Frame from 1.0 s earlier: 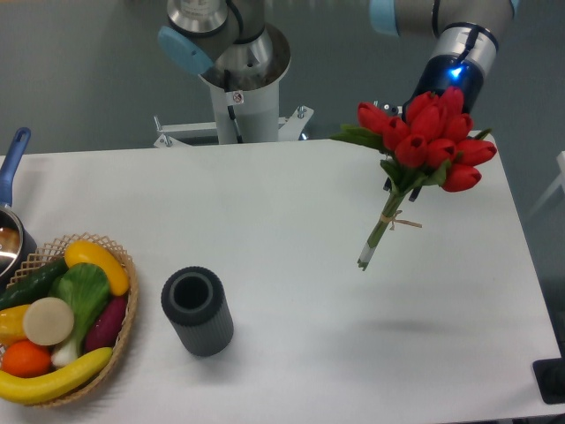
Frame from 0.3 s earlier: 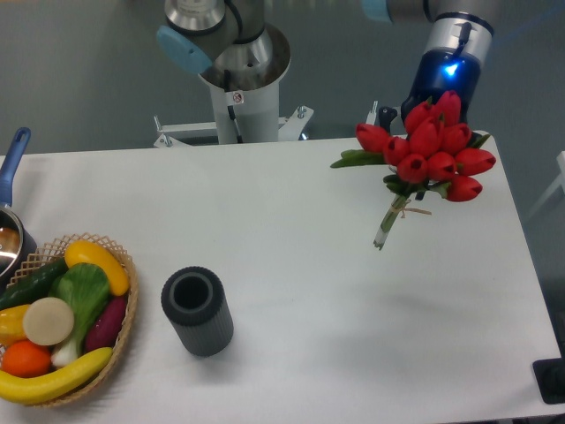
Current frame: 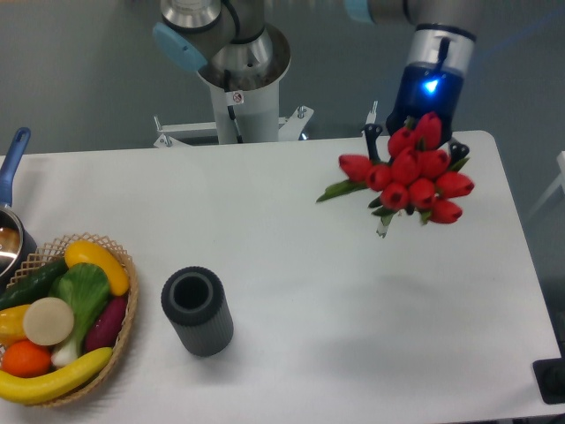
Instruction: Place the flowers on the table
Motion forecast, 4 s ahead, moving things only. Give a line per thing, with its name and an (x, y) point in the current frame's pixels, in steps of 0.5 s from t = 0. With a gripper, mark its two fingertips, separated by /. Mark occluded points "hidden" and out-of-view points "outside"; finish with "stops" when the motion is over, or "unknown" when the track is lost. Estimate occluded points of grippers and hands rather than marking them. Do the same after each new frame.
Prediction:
red tulip bouquet: (408, 178) (371, 219) (340, 258) (330, 280) (321, 298) (319, 308) stops
gripper: (409, 211)/(383, 204) (388, 230)/(364, 225) (368, 250)/(347, 244) (361, 268)/(343, 261) (345, 289)/(329, 280) (343, 297)/(325, 287) (352, 302)/(313, 281) (377, 280)/(329, 263) (400, 230)/(347, 215)

